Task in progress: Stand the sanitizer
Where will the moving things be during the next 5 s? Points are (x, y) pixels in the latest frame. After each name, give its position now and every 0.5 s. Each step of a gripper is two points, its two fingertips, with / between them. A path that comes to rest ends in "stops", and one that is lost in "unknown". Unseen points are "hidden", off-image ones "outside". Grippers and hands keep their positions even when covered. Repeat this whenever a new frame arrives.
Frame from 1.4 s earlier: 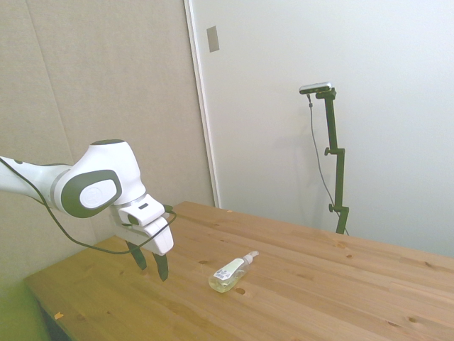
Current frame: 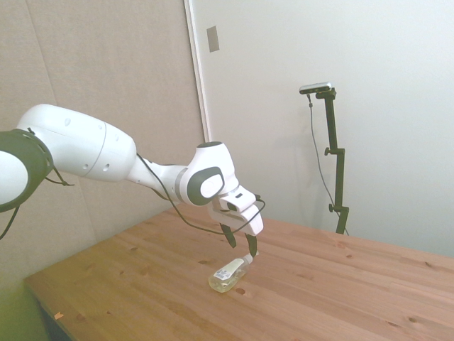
clear sanitizer pump bottle: (231, 273) (231, 273) (231, 273) (231, 274) (234, 269) (244, 254) (258, 236) (264, 229) (259, 239) stops
gripper: (254, 254)/(236, 246) (262, 260)/(245, 252) (264, 262)/(249, 255) (258, 263)/(252, 258) (258, 263)/(255, 261) (258, 225)/(257, 224) (271, 205)/(269, 204) (262, 215)/(261, 213) (261, 216)/(260, 215) (259, 229)/(256, 222) (249, 227)/(242, 216)

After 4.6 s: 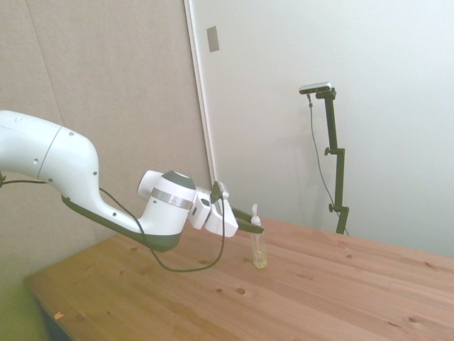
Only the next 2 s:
gripper: (258, 229)/(254, 222) (246, 228)/(238, 217) (224, 236)/(213, 227) (202, 249)/(182, 242) (191, 256)/(167, 248)

